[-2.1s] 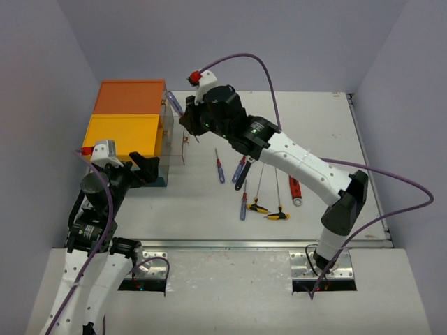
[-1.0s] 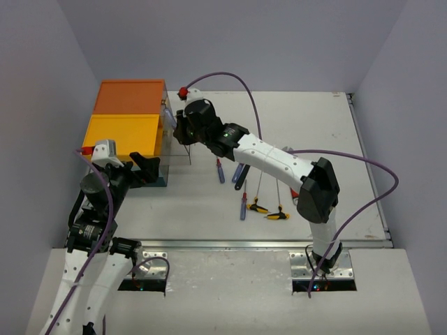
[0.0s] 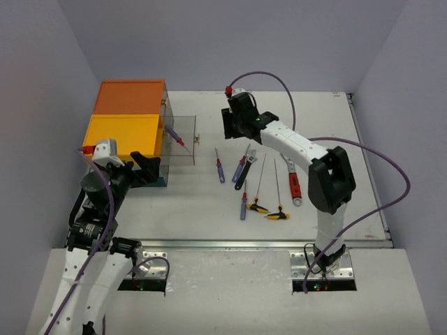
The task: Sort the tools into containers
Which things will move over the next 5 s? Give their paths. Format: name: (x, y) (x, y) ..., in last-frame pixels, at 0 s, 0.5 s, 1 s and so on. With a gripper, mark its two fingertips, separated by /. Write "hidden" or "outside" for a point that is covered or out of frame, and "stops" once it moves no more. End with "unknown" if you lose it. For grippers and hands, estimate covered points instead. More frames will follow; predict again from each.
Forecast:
blue and red screwdriver: (219, 167) (223, 156) (226, 144) (205, 117) (174, 136) (176, 161) stops
blue and red screwdriver: (244, 202) (244, 202) (244, 202) (244, 202) (244, 202) (244, 202) (244, 202) hidden hidden hidden (229, 128)
robot's left gripper: (134, 160)/(159, 158) (134, 160)/(159, 158) (134, 160)/(159, 158) (133, 160)/(158, 158) (133, 160)/(158, 158) (146, 152)/(169, 155) (232, 185)/(258, 198) (241, 198)/(253, 202) (246, 204)/(250, 205) (249, 198)/(251, 198) (209, 123)/(211, 122)
robot's right gripper: (226, 133)/(235, 131) (215, 166)/(221, 164) (222, 169)/(224, 168) (199, 111)/(201, 111) (172, 137)/(184, 133) (244, 139)/(269, 134) (290, 163)/(318, 164) (315, 165)/(343, 169) (308, 169)/(336, 171) (311, 168)/(338, 172) (307, 167)/(333, 170)

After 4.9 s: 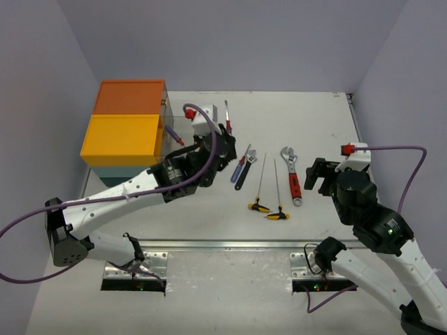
blue and red screwdriver: (229, 128) hidden hidden (176, 148) stops
blue and red screwdriver: (240, 165) (240, 165) (240, 165) (240, 165) (240, 165) (240, 165) (234, 158) (187, 110) (171, 124) (176, 138) (178, 141)
robot's left gripper: (228, 136)/(231, 135) (180, 125)/(182, 124) (172, 140)/(187, 132) (152, 132)/(176, 123) (130, 157)/(158, 154) (137, 169)/(165, 167) (128, 169)/(154, 165) (126, 170)/(152, 165) stops
robot's right gripper: (308, 167)/(335, 170) (302, 168)/(328, 170) (285, 171)/(310, 170) (240, 159)/(262, 160) (231, 154)/(244, 159) (235, 163)/(242, 166) (237, 160)/(240, 161) (183, 109)/(186, 107) (176, 137)/(178, 135) (176, 145)/(189, 136) (216, 127)/(216, 127)

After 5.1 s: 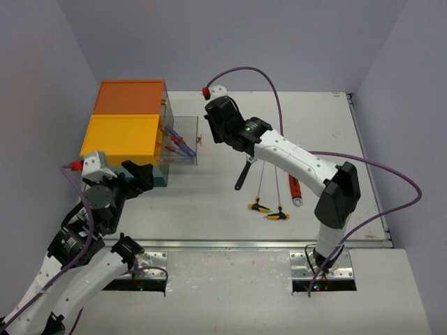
blue and red screwdriver: (178, 139) (169, 139) hidden hidden hidden hidden hidden hidden hidden hidden hidden
blue and red screwdriver: (178, 161) (168, 160) hidden hidden hidden hidden hidden hidden hidden hidden hidden
blue and red screwdriver: (175, 150) (166, 151) hidden hidden hidden hidden hidden hidden hidden hidden hidden
blue and red screwdriver: (178, 142) (169, 142) hidden hidden hidden hidden hidden hidden hidden hidden hidden
small clear drawer: (180, 141) (167, 141) (148, 140) (142, 140) stops
wide clear drawer: (149, 137) (149, 137) (149, 137) (149, 137) (149, 137) (149, 137) (149, 137) (156, 137) (177, 138) (181, 139) (181, 139)
robot's right gripper: (217, 129)/(217, 129) (186, 149)/(186, 149) (166, 151)/(166, 151) (159, 149)/(159, 149) (181, 150)/(186, 150) (168, 131)/(173, 135) (165, 130)/(168, 133) (170, 132)/(171, 134) (199, 136)/(200, 138) (216, 140)/(224, 147) (251, 171)/(261, 173)

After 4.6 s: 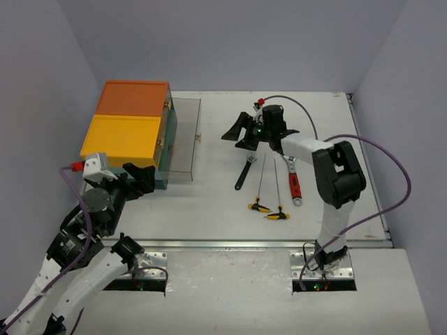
yellow T-handle hex key: (260, 191) (260, 193) (260, 194) (260, 194) (260, 194) (257, 184) (212, 145) (194, 139) (181, 140) (175, 150) (175, 150)
robot's right gripper: (223, 137)/(234, 145) (256, 185)/(265, 186) (258, 197)/(264, 197) (258, 196)/(264, 197) (257, 203)/(259, 203) (255, 193)/(256, 193) (207, 156)/(208, 156) (172, 138)/(173, 139) (177, 146)/(184, 150) (193, 135)/(207, 137) (272, 201)/(284, 198)

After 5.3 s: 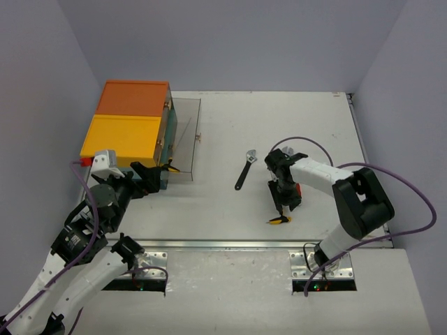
wide clear drawer: (181, 139) (181, 139) (181, 139) (181, 139) (181, 139) (181, 139) (179, 139) (168, 138) (154, 137) stops
yellow T-handle hex key: (278, 201) (264, 180) (230, 135) (197, 133) (186, 140) (184, 149) (183, 148) (181, 148) hidden hidden hidden
robot's right gripper: (281, 212)/(289, 210) (282, 214)/(282, 214) (229, 152)/(230, 152) (180, 142)/(180, 142) (183, 153)/(187, 154) (202, 141)/(202, 141) (206, 144)/(206, 144) (184, 132)/(184, 132) (170, 136)/(170, 136) (176, 148)/(180, 150) (170, 146)/(175, 149)

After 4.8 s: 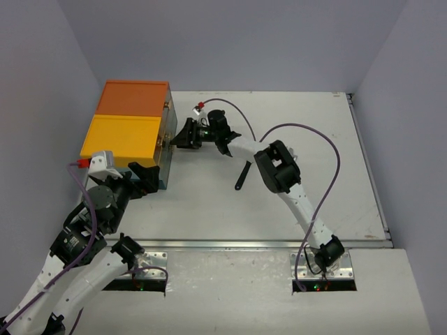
wide clear drawer: (154, 149) (154, 149) (172, 150) (181, 152) stops
red-handled adjustable wrench: (293, 176) (293, 176) (293, 176) (293, 176) (293, 176) (293, 176) (290, 176) (284, 179) (271, 178) (222, 160) (182, 144)
robot's right gripper: (170, 143)/(176, 146) (170, 145)/(172, 147) (186, 147)/(188, 148) (201, 153)/(209, 157) (244, 145)/(263, 147) (282, 172)/(296, 172) (286, 168)/(293, 167) (283, 170)/(286, 171) (269, 166)/(271, 167) (232, 150)/(233, 150) (183, 134)/(185, 135)

